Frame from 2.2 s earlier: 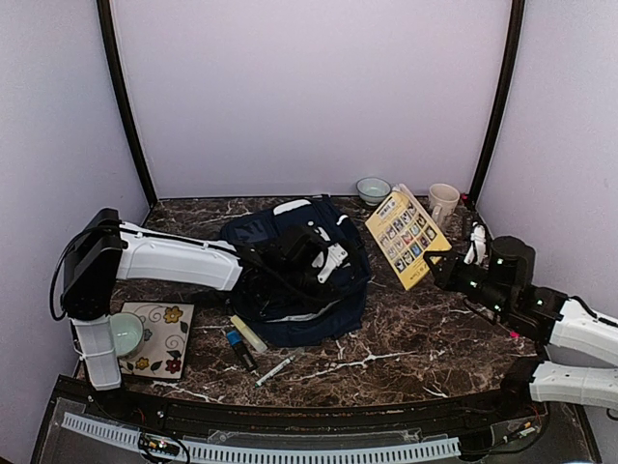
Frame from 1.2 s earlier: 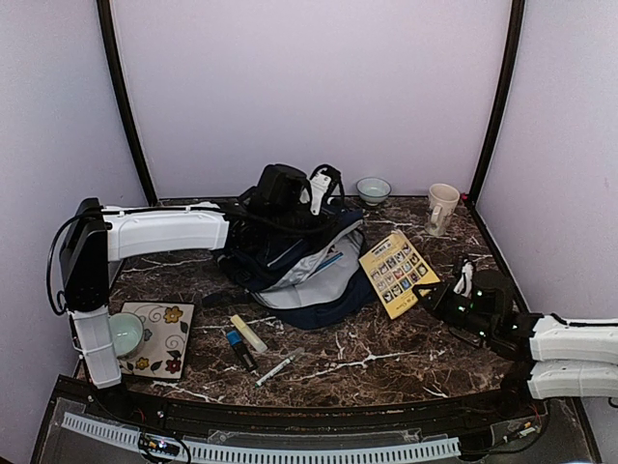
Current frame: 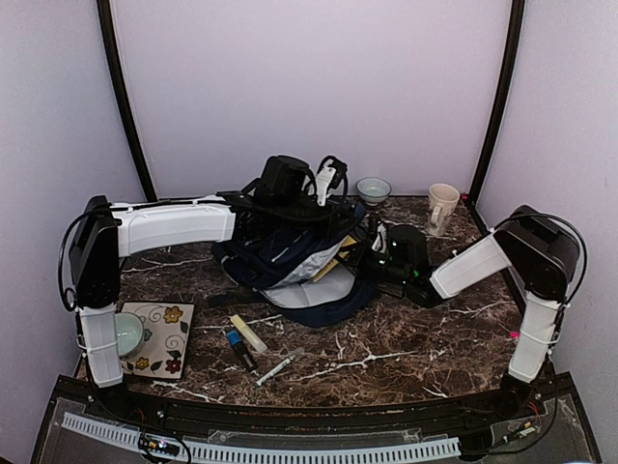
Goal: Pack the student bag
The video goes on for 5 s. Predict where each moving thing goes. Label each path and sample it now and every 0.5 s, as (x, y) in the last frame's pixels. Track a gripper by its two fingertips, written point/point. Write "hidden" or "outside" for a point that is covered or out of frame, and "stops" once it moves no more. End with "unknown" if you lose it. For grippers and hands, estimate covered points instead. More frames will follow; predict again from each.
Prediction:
yellow picture book: (323, 254) hidden (311, 263) hidden hidden hidden hidden hidden hidden hidden hidden
left gripper: (350, 218)/(351, 214) (352, 216)/(354, 213) (354, 218)/(356, 214) (355, 226)/(357, 223) (360, 246)/(360, 239) (341, 258)/(339, 247) (294, 255)/(293, 241) (246, 268)/(246, 256) (237, 274)/(237, 263) (238, 275)/(238, 267) (243, 282)/(243, 274)
right gripper: (336, 250)/(338, 257) (328, 255)/(330, 264) (334, 255)/(336, 267) (364, 255)/(365, 270) (392, 260)/(394, 277) (393, 269)/(396, 286) (382, 278)/(384, 296) (355, 311)/(356, 328) (339, 325)/(339, 342) (333, 324)/(333, 339) (338, 313)/(339, 324)

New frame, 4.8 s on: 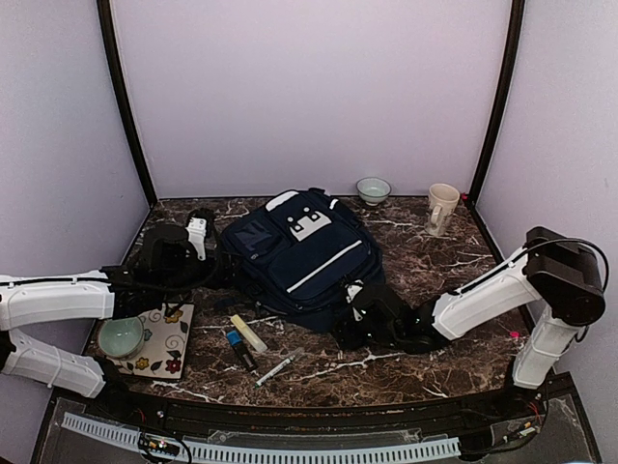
navy backpack: (304, 260) (302, 250) stops
left gripper: (239, 276)/(239, 269) (246, 288)/(246, 279) (258, 303)/(258, 293) (276, 306)/(277, 296) (285, 305)/(287, 297) (285, 306)/(287, 299) (281, 307)/(284, 301) (280, 307)/(283, 303) (280, 307)/(283, 303) (279, 307)/(282, 303) (284, 308)/(287, 303)
right gripper: (332, 320)/(332, 333) (346, 305)/(347, 314) (354, 297)/(355, 305) (359, 293)/(360, 302) (362, 290)/(363, 301) (366, 289)/(367, 302) (369, 291)/(370, 303) (376, 275)/(378, 290) (392, 276)/(397, 289) (377, 287)/(379, 298) (370, 290)/(372, 296)

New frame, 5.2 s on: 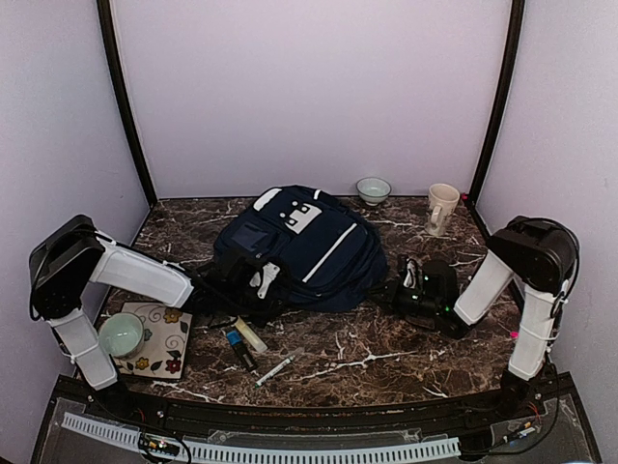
navy backpack: (301, 249) (293, 256) (294, 264) stops
yellow highlighter: (248, 334) (248, 334) (253, 339) (256, 344) stops
left gripper: (287, 308)/(290, 304) (312, 318)/(314, 313) (341, 325)/(342, 320) (344, 324)/(344, 318) (328, 317)/(328, 309) (294, 316)/(294, 305) (287, 315)/(288, 305) stops
right gripper: (367, 291)/(369, 296) (365, 293)/(367, 298) (375, 290)/(376, 295) (379, 295)/(380, 303) (378, 301)/(379, 312) (370, 307)/(372, 318) (352, 303)/(354, 316) (331, 297)/(334, 313) (320, 310)/(329, 326) (337, 327)/(345, 340) (339, 337)/(343, 351)

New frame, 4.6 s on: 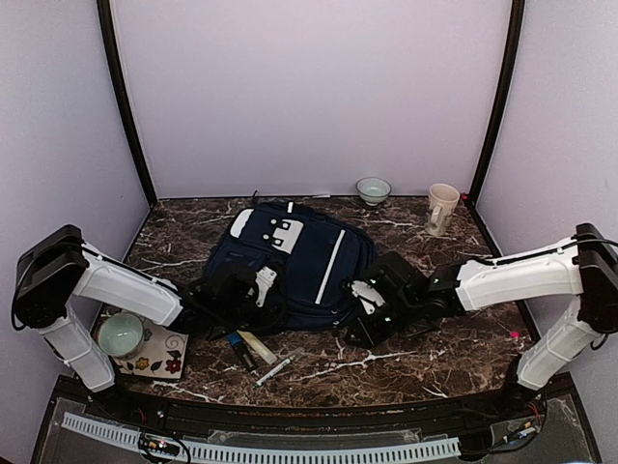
yellow highlighter: (256, 344) (256, 344) (256, 344) (256, 344) (256, 344) (262, 350) (265, 355) stops
left gripper: (287, 316)/(289, 310) (286, 314)/(288, 308) (286, 314)/(288, 308) (286, 314)/(288, 308) (293, 320)/(284, 276) (308, 330)/(300, 285) (320, 332)/(316, 291) (319, 328)/(316, 292) (311, 328)/(309, 289) (302, 329)/(301, 286) (301, 326)/(298, 282)
right gripper: (343, 330)/(351, 343) (337, 340)/(340, 354) (327, 335)/(331, 346) (330, 333)/(334, 341) (329, 333)/(332, 340) (336, 334)/(338, 339) (344, 330)/(345, 336) (357, 322)/(358, 328) (361, 316)/(362, 322) (364, 310)/(365, 316) (358, 318)/(359, 324)

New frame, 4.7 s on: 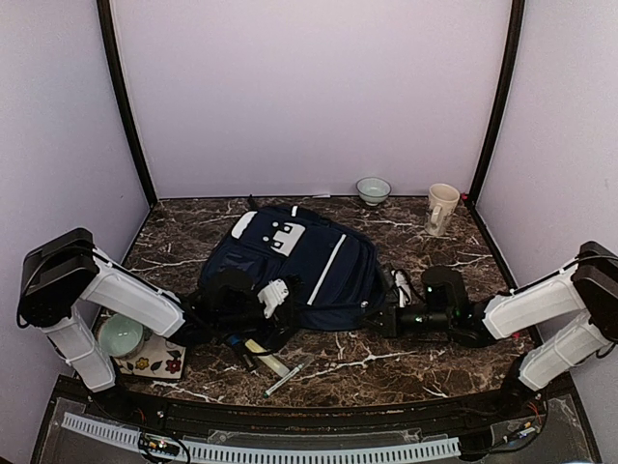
left gripper: (299, 327)/(298, 282) (302, 325)/(298, 282) (304, 324)/(298, 282) (312, 325)/(308, 285) (323, 325)/(321, 288) (318, 324)/(316, 288) (306, 323)/(303, 288) (296, 324)/(294, 289) (293, 326)/(290, 289) (301, 326)/(297, 285) (318, 321)/(320, 286)
right gripper: (363, 314)/(364, 320) (353, 321)/(354, 327) (342, 327)/(344, 333) (336, 332)/(338, 337) (344, 327)/(345, 333) (354, 317)/(355, 323) (353, 304)/(355, 309) (349, 302)/(351, 307) (347, 312)/(348, 317) (341, 318)/(342, 323) (342, 322)/(348, 317)

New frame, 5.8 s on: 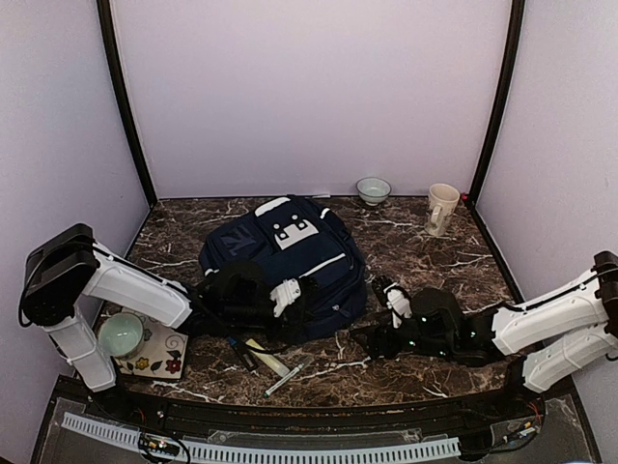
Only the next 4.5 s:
left gripper: (314, 318)/(315, 283) (309, 316)/(311, 281) (306, 316)/(308, 281) (304, 316)/(306, 281) (303, 316)/(305, 281) (302, 316)/(305, 281) (302, 316)/(305, 282) (302, 316)/(304, 282) (302, 317)/(303, 282) (300, 317)/(298, 282)
right gripper: (350, 333)/(377, 282) (348, 340)/(362, 303) (343, 343)/(341, 309) (339, 345)/(328, 312) (338, 342)/(326, 312) (337, 334)/(328, 306) (332, 321)/(332, 298) (327, 311)/(333, 293) (327, 309)/(337, 286) (342, 312)/(357, 275)

